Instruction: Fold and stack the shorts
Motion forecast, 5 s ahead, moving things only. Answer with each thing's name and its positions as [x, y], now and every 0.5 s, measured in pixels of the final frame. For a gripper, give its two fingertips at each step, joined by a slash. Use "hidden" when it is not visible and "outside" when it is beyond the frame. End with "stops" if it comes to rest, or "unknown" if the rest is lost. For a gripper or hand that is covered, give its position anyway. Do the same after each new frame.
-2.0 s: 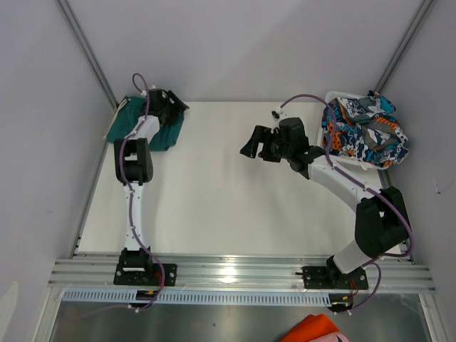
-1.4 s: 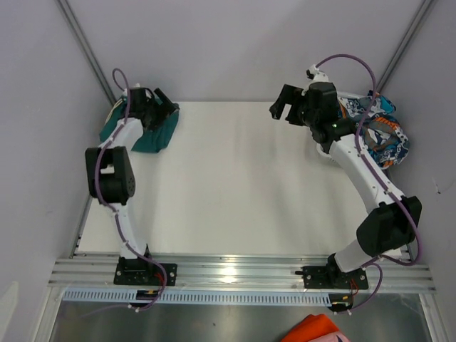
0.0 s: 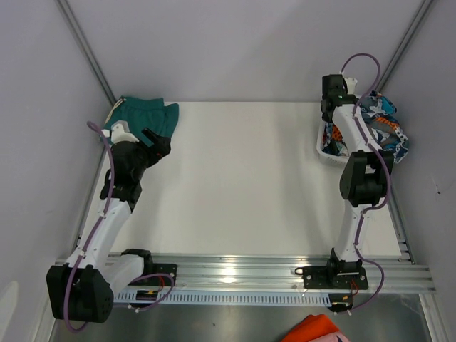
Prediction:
patterned blue and orange shorts: [364, 130] [343, 97] [291, 138] [244, 189] [234, 198] [231, 200] [231, 200] [232, 200] [235, 198] stops
robot's left gripper: [150, 150]/[168, 139] [151, 140]/[169, 129] [145, 142]/[161, 130] [150, 145]/[166, 138] [173, 170]/[189, 166] [171, 185]/[189, 179] [162, 192]/[179, 183] [174, 198]/[191, 192] [193, 205]/[208, 205] [211, 209]/[229, 209] [219, 204]/[236, 201]
robot's right gripper: [337, 121]/[337, 121] [351, 55]/[351, 55] [307, 53]/[307, 53] [238, 139]/[238, 139] [224, 160]/[234, 161] [225, 179]/[240, 174] [211, 225]/[227, 216] [220, 222]/[224, 220] [228, 212]/[228, 212] [231, 210]/[231, 210] [223, 213]/[223, 213]

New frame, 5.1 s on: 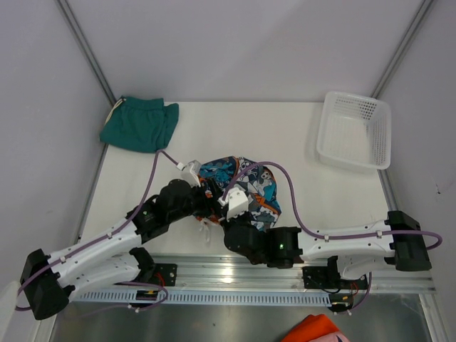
patterned blue and orange shorts: [237, 196] [217, 193] [197, 190] [187, 186] [179, 189] [178, 184] [187, 169] [175, 176] [184, 181] [208, 125] [229, 130]
robot's left gripper: [220, 204]/[236, 202] [228, 197]/[228, 197] [181, 151]/[181, 151] [173, 148]/[173, 148] [156, 143]/[156, 143] [157, 140]/[157, 140] [175, 118]/[175, 118] [162, 128]/[162, 128] [163, 128]/[163, 128] [168, 52]/[168, 52] [159, 109]/[159, 109]
robot's right gripper: [223, 213]/[223, 213] [213, 220]/[224, 214] [243, 202]/[256, 197] [242, 200]/[260, 193] [226, 200]/[242, 192] [226, 179]/[226, 179] [226, 169]/[239, 161] [204, 189]/[212, 182] [222, 173]/[222, 173] [269, 83]/[269, 83] [312, 136]/[312, 136]

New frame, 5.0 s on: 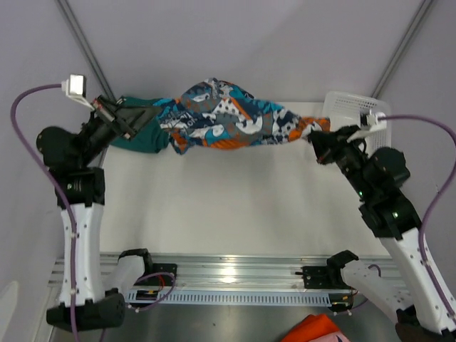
patterned blue and orange shorts: [229, 119] [221, 191] [214, 213] [231, 122] [238, 131] [236, 170] stops
robot's left gripper: [160, 105]/[160, 105] [158, 134]/[158, 134] [175, 150]/[175, 150] [152, 24]/[152, 24] [192, 182]/[193, 180] [179, 165]/[186, 160] [172, 182]/[184, 172] [171, 200]/[184, 188] [181, 207]/[188, 202] [180, 212]/[190, 204] [183, 218]/[191, 211]
robot's right gripper: [310, 130]/[310, 130] [323, 164]/[323, 164] [290, 194]/[290, 194] [294, 65]/[294, 65] [282, 197]/[283, 197] [284, 194]/[298, 196] [284, 211]/[296, 214] [285, 218]/[293, 221] [297, 209]/[297, 209] [306, 207]/[306, 207] [306, 208]/[306, 208]

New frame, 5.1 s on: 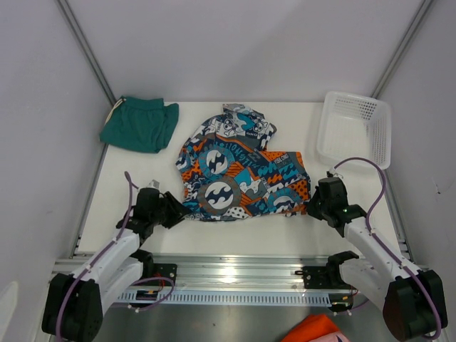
patterned blue and orange shorts: [238, 169] [239, 168] [238, 166] [230, 163] [228, 166] [227, 169] [227, 170] [228, 170] [230, 170] stops
robot's left gripper: [184, 217]/[191, 211] [189, 216]/[199, 207] [189, 195]/[189, 195] [170, 177]/[170, 177] [167, 180]/[167, 179] [167, 185]/[168, 184] [168, 188]/[168, 188] [165, 192]/[168, 189] [166, 200]/[177, 190] [174, 215]/[181, 206] [180, 220]/[185, 212]
robot's right gripper: [306, 208]/[306, 208] [306, 208]/[306, 208] [310, 205]/[310, 205] [294, 216]/[296, 217] [282, 214]/[295, 218] [274, 215]/[287, 226] [277, 222]/[288, 234] [289, 219]/[289, 219] [307, 211]/[307, 211] stops

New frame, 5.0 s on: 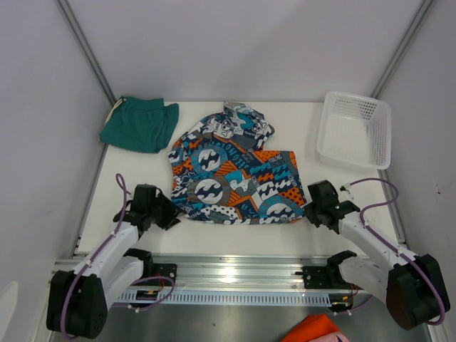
patterned blue and orange shorts: [233, 170] [233, 169] [238, 167] [235, 174] [232, 182] [230, 184] [221, 142] [231, 149] [208, 219] [213, 225] [213, 205]
robot's left gripper: [180, 220]/[185, 213] [183, 211]/[188, 204] [187, 204]/[187, 204] [171, 183]/[171, 183] [141, 135]/[141, 135] [140, 113]/[140, 113] [167, 44]/[167, 44] [81, 176]/[81, 176] [136, 119]/[136, 119] [175, 168]/[175, 168] [178, 121]/[178, 121]
robot's right gripper: [306, 212]/[306, 212] [305, 213]/[305, 213] [307, 214]/[307, 214] [317, 188]/[317, 188] [355, 141]/[355, 141] [385, 126]/[385, 126] [320, 49]/[320, 49] [451, 164]/[451, 164] [363, 131]/[363, 131] [298, 173]/[298, 173] [295, 121]/[295, 121]

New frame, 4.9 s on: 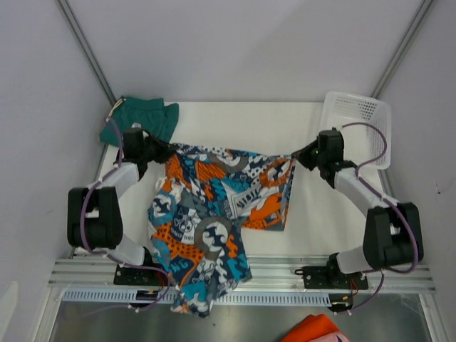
patterned blue and orange shorts: [212, 215] [215, 181] [217, 160] [217, 160] [217, 160] [218, 160] [221, 160] [225, 161] stops
robot's left gripper: [178, 147]/[178, 147] [170, 113]/[182, 96] [164, 154]/[179, 138] [159, 174]/[175, 160] [157, 184]/[172, 169] [163, 184]/[172, 172] [167, 175]/[171, 168] [170, 172]/[170, 172] [168, 171]/[168, 171] stops
robot's right gripper: [294, 153]/[294, 153] [289, 103]/[301, 116] [234, 192]/[248, 192] [189, 229]/[198, 219] [196, 238]/[204, 226] [201, 228]/[201, 228] [216, 235]/[216, 235] [227, 234]/[227, 234] [236, 259]/[244, 239] [220, 252]/[233, 240] [223, 241]/[233, 237]

